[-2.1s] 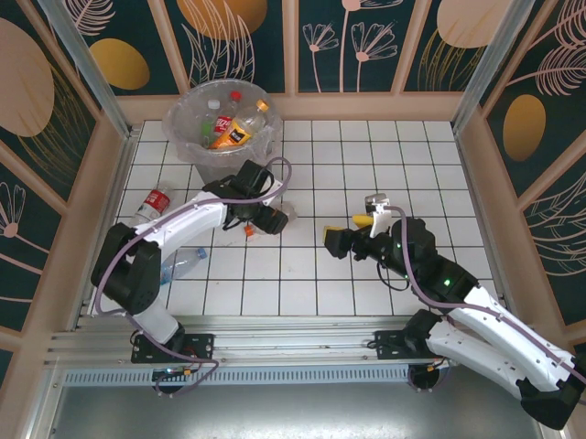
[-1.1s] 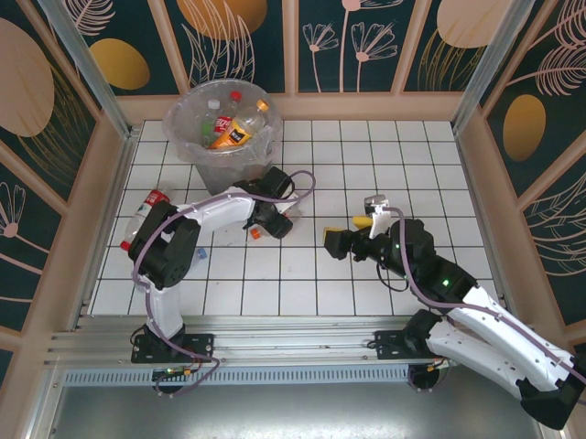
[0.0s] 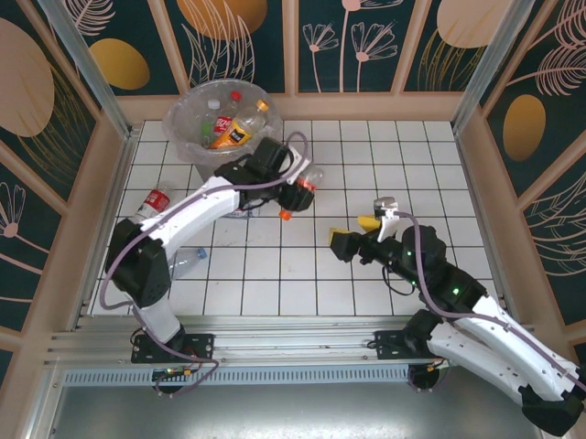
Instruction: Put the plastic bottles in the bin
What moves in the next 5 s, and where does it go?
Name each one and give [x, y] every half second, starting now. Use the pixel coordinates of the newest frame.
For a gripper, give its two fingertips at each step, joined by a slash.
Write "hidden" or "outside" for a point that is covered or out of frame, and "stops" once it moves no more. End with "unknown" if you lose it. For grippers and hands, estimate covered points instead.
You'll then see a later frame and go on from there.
orange-capped bottle with orange label: [301, 191] [299, 126] [240, 88] [211, 102] [204, 117] [201, 128] stops
robot's left gripper: [295, 191]/[309, 200] [294, 112]/[312, 120] [226, 94]/[245, 96] [189, 99]/[208, 98] [188, 112]/[210, 110] [180, 112]/[210, 109] [171, 144]/[208, 141] [170, 213]/[201, 198] [165, 253]/[189, 227] [165, 272]/[184, 242] [170, 273]/[188, 245]
robot's right gripper: [331, 230]/[357, 220] [332, 230]/[358, 219] [330, 229]/[356, 218] [329, 229]/[355, 219] [327, 229]/[353, 220] [325, 229]/[351, 220] [305, 241]/[328, 225] [271, 259]/[291, 238] [276, 257]/[296, 235] [282, 260]/[302, 237] [284, 261]/[304, 238]

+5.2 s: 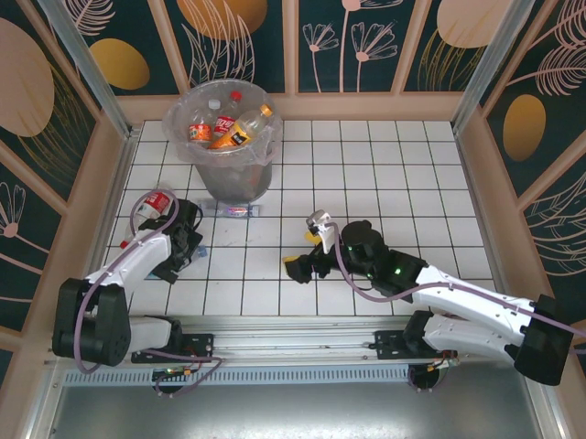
blue-capped bottle with colourful label: [169, 265] [169, 261] [169, 256] [168, 252] [166, 235] [159, 199] [150, 128] [176, 115] [203, 102] [205, 108] [206, 113]
robot's left gripper: [170, 273]/[188, 245] [175, 262]/[190, 240] [168, 263]/[184, 238] [165, 260]/[180, 236] [169, 256]/[180, 237] [149, 210]/[163, 193] [131, 129]/[154, 117] [171, 76]/[198, 76] [193, 94]/[218, 96] [184, 105]/[215, 105] [173, 97]/[210, 91]
robot's right gripper: [285, 260]/[305, 237] [286, 261]/[307, 239] [286, 261]/[307, 239] [286, 260]/[307, 239] [286, 260]/[307, 239] [288, 254]/[311, 234] [290, 249]/[314, 229] [292, 247]/[315, 226] [296, 246]/[320, 227] stops

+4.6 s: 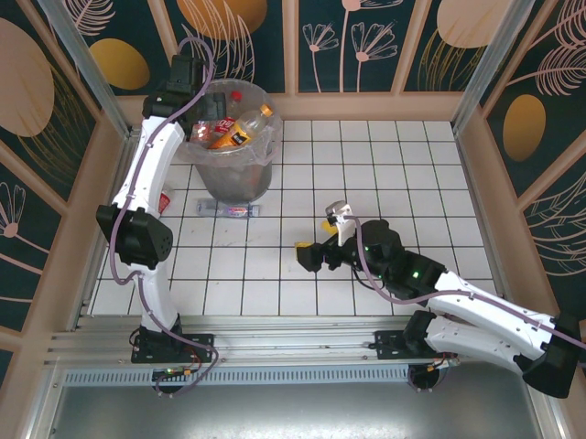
slim clear bottle with white cap: [228, 209] [228, 209] [228, 209] [228, 209] [228, 209] [229, 210] [230, 216] [231, 230] [256, 242] [283, 249] [299, 251]
robot's left gripper: [184, 106]/[215, 105] [170, 96]/[208, 89] [171, 151]/[207, 146] [187, 208]/[216, 196] [194, 220]/[216, 200] [203, 222]/[218, 198] [208, 222]/[219, 202] [212, 225]/[220, 211] [229, 246]/[242, 236] [281, 229]/[298, 230] [296, 233]/[312, 243]
robot's right gripper: [297, 244]/[322, 226] [297, 244]/[322, 226] [296, 246]/[320, 228] [293, 247]/[317, 228] [294, 248]/[318, 231] [296, 249]/[320, 231] [297, 249]/[321, 232] [298, 246]/[323, 230] [307, 240]/[334, 227] [329, 234]/[359, 226] [345, 233]/[376, 228]

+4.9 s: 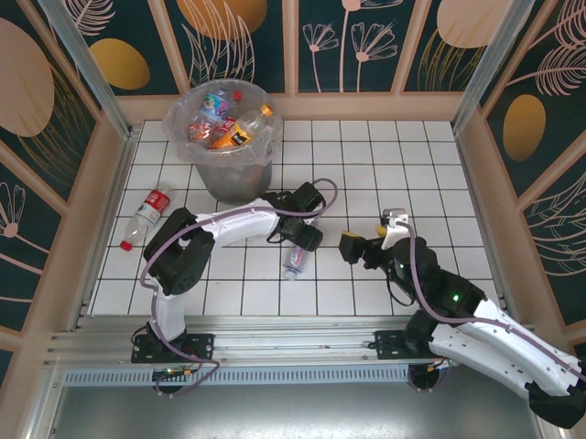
slim clear bottle with white cap: [299, 251] [297, 251] [295, 252] [296, 246] [313, 208] [298, 141] [242, 99] [215, 89] [225, 97] [225, 103] [222, 103]
robot's left gripper: [296, 233]/[312, 242] [287, 237]/[311, 251] [277, 248]/[299, 259] [278, 247]/[296, 256] [299, 214]/[317, 221] [294, 135]/[315, 139] [211, 111]/[232, 108] [199, 94]/[223, 96] [214, 108]/[235, 114] [211, 111]/[234, 117] [201, 113]/[223, 119]

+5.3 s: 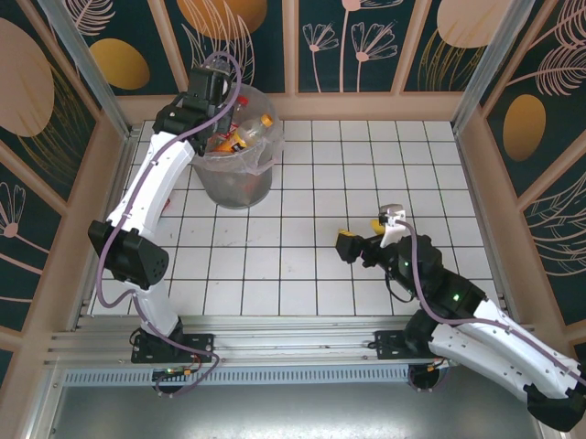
slim clear bottle with white cap: [220, 101] [223, 115] [223, 122] [225, 125] stops
clear red-capped bottle with red and white label: [147, 215] [147, 215] [147, 215] [147, 215] [147, 215] [147, 215] [147, 215] [147, 215] [147, 218] [153, 227] [155, 227]
robot's left gripper: [198, 108]/[220, 113] [201, 123]/[225, 130] [189, 111]/[227, 117] [163, 125]/[205, 122] [126, 170]/[162, 156] [128, 186]/[159, 171] [137, 193]/[168, 183] [143, 198]/[174, 192] [143, 205]/[174, 199] [144, 218]/[172, 213] [148, 228]/[172, 220]
robot's right gripper: [339, 231]/[370, 223] [341, 229]/[371, 221] [340, 230]/[370, 222] [339, 233]/[368, 224] [336, 237]/[364, 226] [336, 237]/[363, 226] [336, 238]/[363, 227] [335, 238]/[363, 227] [338, 239]/[364, 227] [335, 239]/[362, 229] [333, 242]/[359, 231]

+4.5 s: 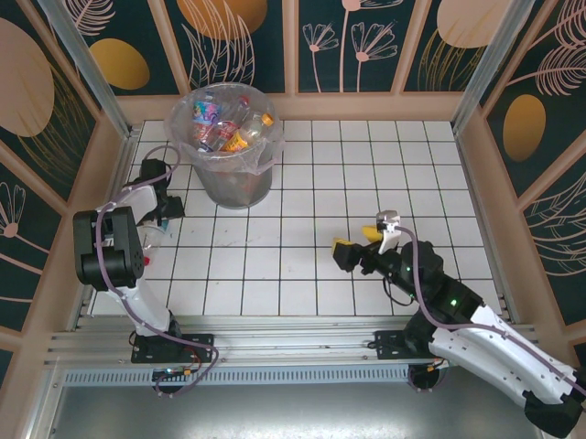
clear red-capped bottle with red and white label: [153, 228] [155, 227] [158, 226] [152, 211] [141, 189] [119, 125] [132, 80] [165, 74] [179, 86] [186, 101] [188, 101]
robot's left gripper: [144, 220]/[172, 214] [148, 229]/[172, 220] [154, 235]/[174, 227] [150, 224]/[167, 215] [133, 200]/[149, 190] [107, 133]/[124, 119] [130, 92]/[145, 77] [164, 87]/[181, 76] [174, 103]/[191, 93] [176, 112]/[196, 100] [178, 108]/[194, 98]

